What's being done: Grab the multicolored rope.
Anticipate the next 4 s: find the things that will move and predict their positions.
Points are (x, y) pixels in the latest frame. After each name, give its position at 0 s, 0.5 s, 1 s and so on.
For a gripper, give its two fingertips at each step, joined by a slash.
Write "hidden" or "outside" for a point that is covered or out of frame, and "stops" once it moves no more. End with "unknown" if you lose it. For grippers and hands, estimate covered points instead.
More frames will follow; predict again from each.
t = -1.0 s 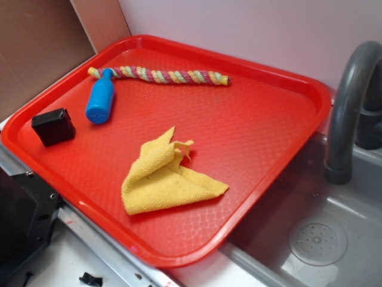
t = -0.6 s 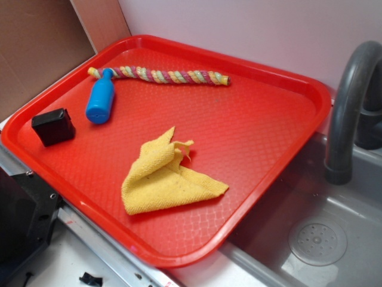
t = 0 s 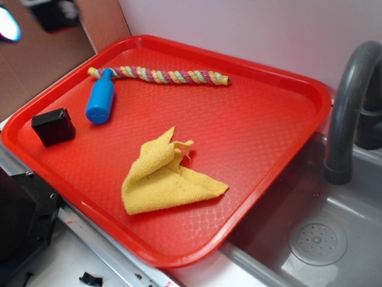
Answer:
multicolored twisted rope: (159, 76) (159, 76) (159, 76) (159, 76) (159, 76) (156, 73) (139, 58) (122, 43) (112, 33)
robot's right gripper: (16, 36)/(66, 24) (89, 56)/(131, 30) (115, 62)/(144, 34) (135, 77)/(159, 53) (144, 88)/(168, 65) (154, 86)/(168, 72) (154, 76)/(169, 69) (151, 32)/(170, 29) outside

